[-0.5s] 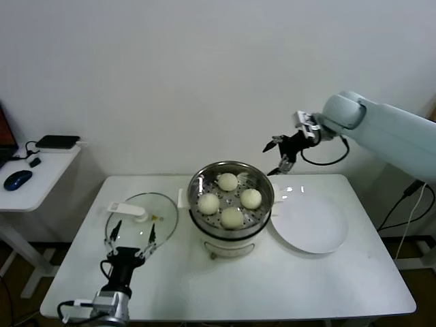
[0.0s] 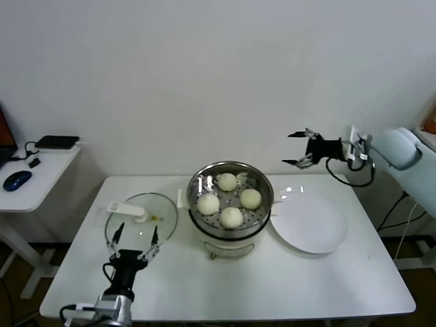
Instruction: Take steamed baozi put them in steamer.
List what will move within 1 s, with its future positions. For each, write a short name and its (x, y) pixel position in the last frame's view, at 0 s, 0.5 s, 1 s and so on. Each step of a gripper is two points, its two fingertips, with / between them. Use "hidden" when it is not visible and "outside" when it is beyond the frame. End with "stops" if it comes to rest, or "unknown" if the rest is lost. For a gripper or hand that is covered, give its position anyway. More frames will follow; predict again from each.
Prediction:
robot's right gripper: (288, 136)/(282, 161) (305, 129)/(287, 151) (328, 167)/(303, 177)

